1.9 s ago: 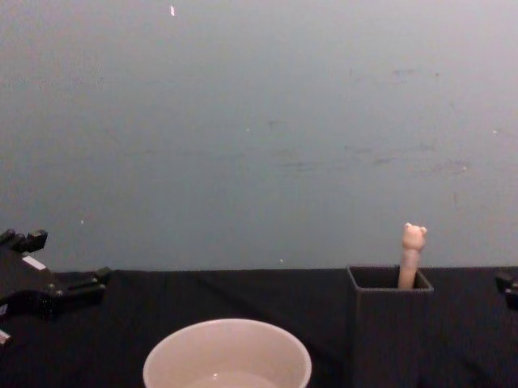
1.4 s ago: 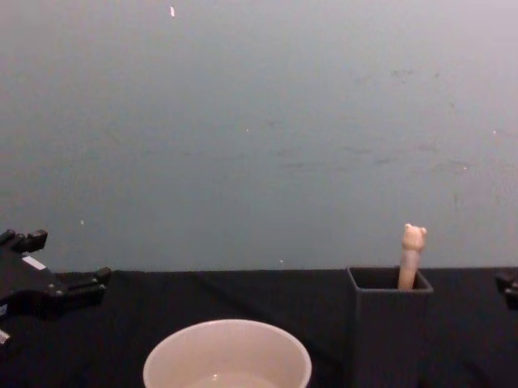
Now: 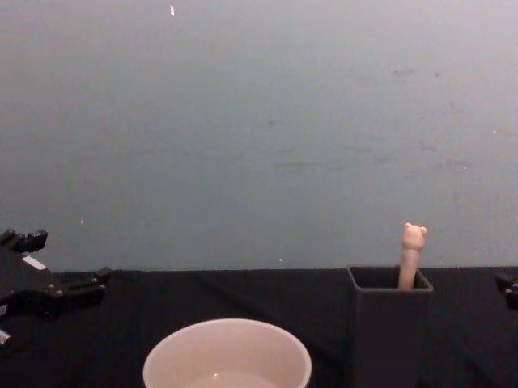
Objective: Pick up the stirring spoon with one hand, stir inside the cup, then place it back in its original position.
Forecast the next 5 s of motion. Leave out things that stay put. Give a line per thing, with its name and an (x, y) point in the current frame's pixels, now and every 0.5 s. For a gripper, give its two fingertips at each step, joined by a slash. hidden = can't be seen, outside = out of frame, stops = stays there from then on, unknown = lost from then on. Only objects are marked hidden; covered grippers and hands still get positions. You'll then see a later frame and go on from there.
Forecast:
spoon with pink bear handle: (402, 309) (402, 309) (402, 309) (402, 309) (402, 309) (402, 309) (402, 309) (402, 306) (401, 300) (399, 284) (397, 214)
robot's right gripper: (506, 281)/outside (507, 281)/outside (496, 265)/outside (453, 270)/(504, 252) (404, 269)/(455, 251) (380, 253)/(431, 239) (377, 251)/(428, 237) (384, 249)/(420, 239) (398, 245)/(411, 242) (393, 218)/(404, 215) (399, 140)/(410, 138)

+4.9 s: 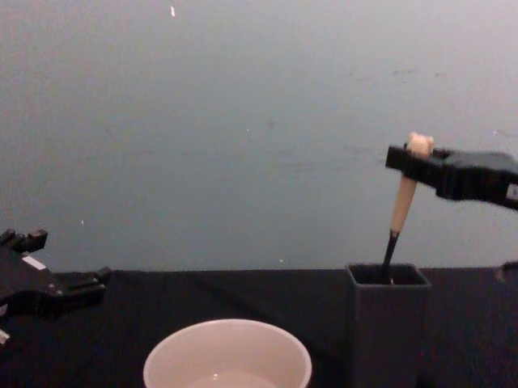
spoon with pink bear handle: (396, 227) (401, 162) (339, 165) (266, 209) (242, 259) (227, 300) (227, 314) (239, 324) (242, 331) (212, 323) (231, 308)
robot's right gripper: (396, 157)/(407, 155) (406, 91)/(417, 90) (343, 92)/(354, 90) (263, 134)/(273, 129) (222, 197)/(232, 189) (209, 234)/(219, 225) (205, 251)/(215, 242) (232, 250)/(242, 240) (225, 264)/(235, 254) (189, 252)/(200, 243) (215, 239)/(225, 230)

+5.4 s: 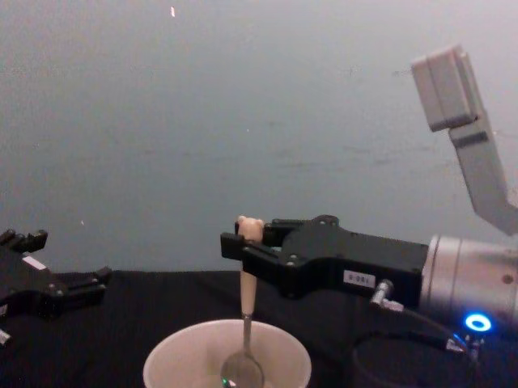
spoon with pink bear handle: (247, 310) (256, 325) (231, 318) (227, 309) (253, 304) (260, 308) (240, 305) (229, 300) (255, 300) (254, 319) (226, 323)
robot's right gripper: (229, 243)/(240, 234) (238, 254)/(249, 245) (193, 256)/(204, 245) (211, 238)/(222, 229) (235, 237)/(246, 228) (248, 245)/(259, 235) (204, 244)/(215, 234) (211, 232)/(222, 224) (237, 230)/(247, 222) (249, 244)/(259, 235) (202, 254)/(213, 244)

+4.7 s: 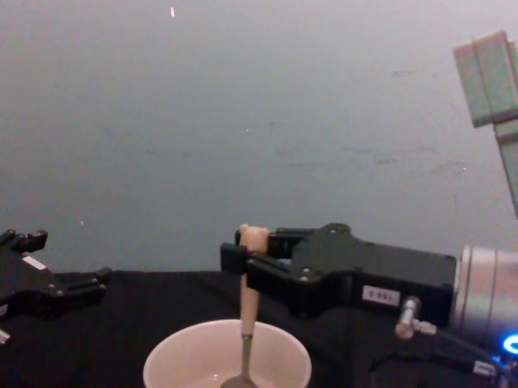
spoon with pink bear handle: (247, 329) (224, 318) (250, 294) (283, 238) (317, 182) (353, 143) (392, 172) (400, 214) (398, 265) (395, 296) (395, 307)
robot's right gripper: (229, 254)/(240, 244) (200, 245)/(211, 235) (229, 237)/(240, 229) (232, 208)/(243, 200) (270, 102)/(280, 95) (355, 68)/(365, 61) (386, 103)/(394, 95) (392, 143)/(400, 135) (386, 199)/(395, 191) (383, 232)/(391, 224) (384, 248)/(394, 240)

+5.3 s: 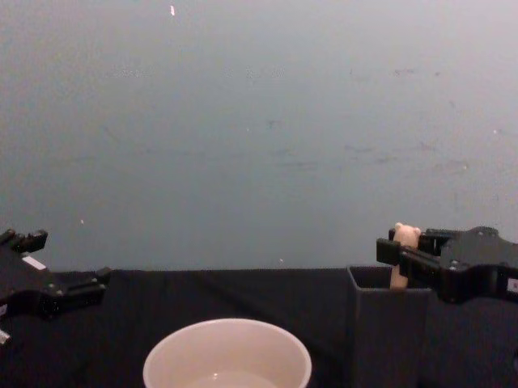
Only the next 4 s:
robot's right gripper: (385, 248)/(394, 241) (377, 251)/(396, 236) (368, 259)/(405, 228) (374, 201)/(418, 173) (441, 165)/(498, 147) (439, 263)/(495, 245) stops

